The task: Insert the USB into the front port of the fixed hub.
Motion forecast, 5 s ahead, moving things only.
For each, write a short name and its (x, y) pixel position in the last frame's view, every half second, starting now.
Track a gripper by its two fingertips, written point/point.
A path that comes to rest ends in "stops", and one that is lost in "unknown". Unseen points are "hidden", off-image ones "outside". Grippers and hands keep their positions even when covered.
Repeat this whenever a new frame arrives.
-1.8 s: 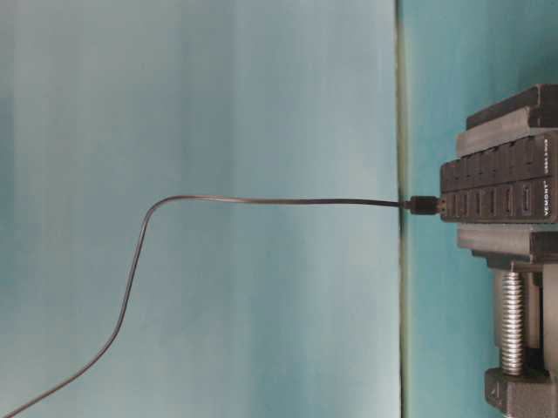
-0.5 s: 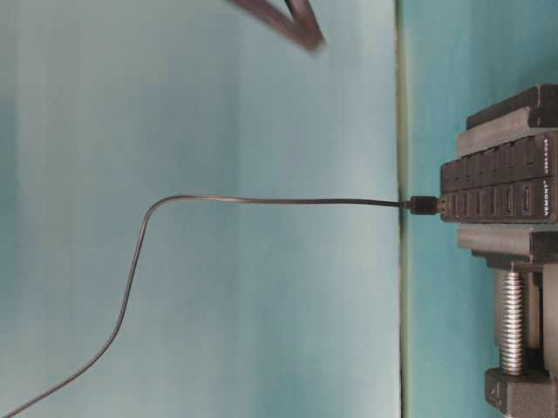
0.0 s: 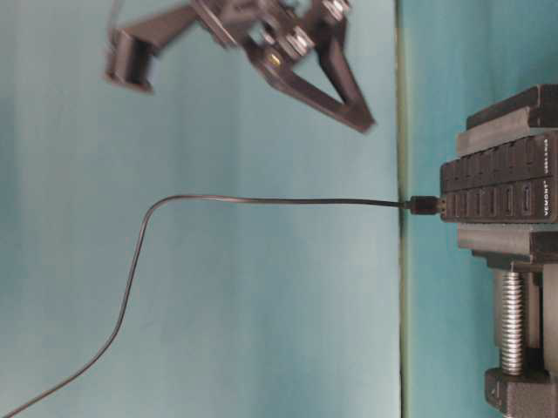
black USB plug with cable: (425, 206) (425, 206) (425, 206) (425, 206) (425, 206) (425, 207) (424, 207) (415, 207) (405, 200) (381, 203) (393, 199)
robot's right gripper: (361, 128)/(361, 128) (389, 171)/(389, 171) (384, 183)/(383, 183) (415, 188)/(381, 177) (427, 219)/(391, 204) (438, 224)/(401, 208) (424, 224)/(409, 218) (404, 228)/(397, 225) (393, 222)/(388, 219) (354, 226)/(352, 222) (368, 231)/(366, 227)

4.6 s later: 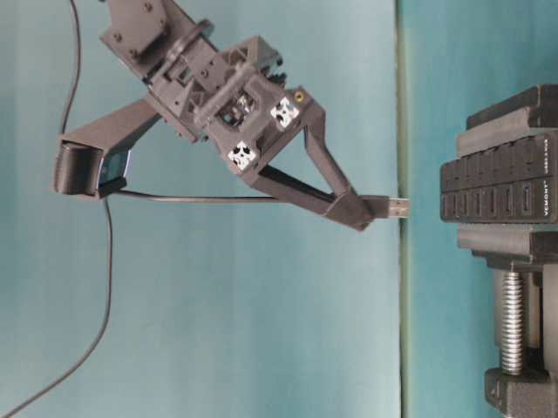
black USB plug with cable: (374, 206) (400, 197) (427, 188) (459, 187) (477, 196) (484, 204) (487, 199) (492, 201) (496, 202) (499, 201) (500, 200)
robot's right gripper: (354, 228)/(352, 224) (373, 232)/(370, 228) (407, 214)/(403, 212) (433, 213)/(429, 211) (460, 222)/(454, 219) (470, 232)/(463, 229) (471, 224)/(464, 223) (482, 225)/(473, 223) (505, 225)/(495, 224) (541, 223)/(530, 221) (537, 221)/(526, 219)

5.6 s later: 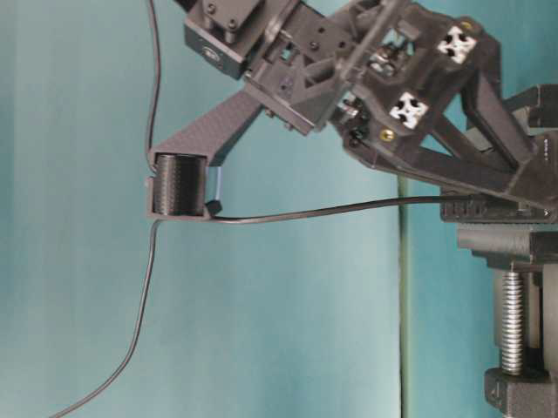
robot's right gripper: outside/(498, 199) (489, 213)/(449, 201) (469, 218)/(449, 210) (464, 215)/(460, 214) (479, 215)/(475, 214) (490, 202)/(486, 201) (500, 209)/(496, 208) (507, 206)/(503, 205) (513, 196)/(508, 195) (517, 203)/(512, 202) (516, 200)/(508, 198)

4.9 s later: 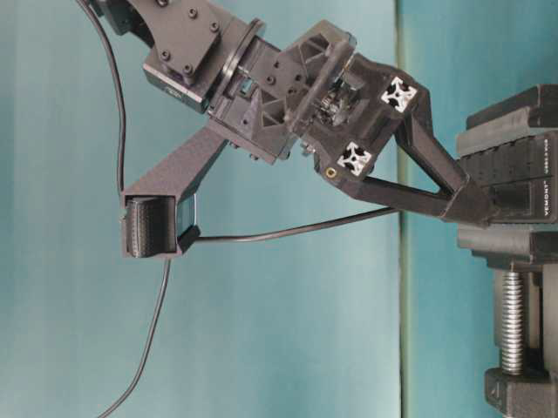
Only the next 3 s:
robot's right gripper: (516, 200)/(511, 198) (550, 174)/(501, 170) (492, 150)/(445, 151) (460, 149)/(420, 150) (354, 98)/(341, 106) (370, 64)/(356, 79) (352, 30)/(342, 53)

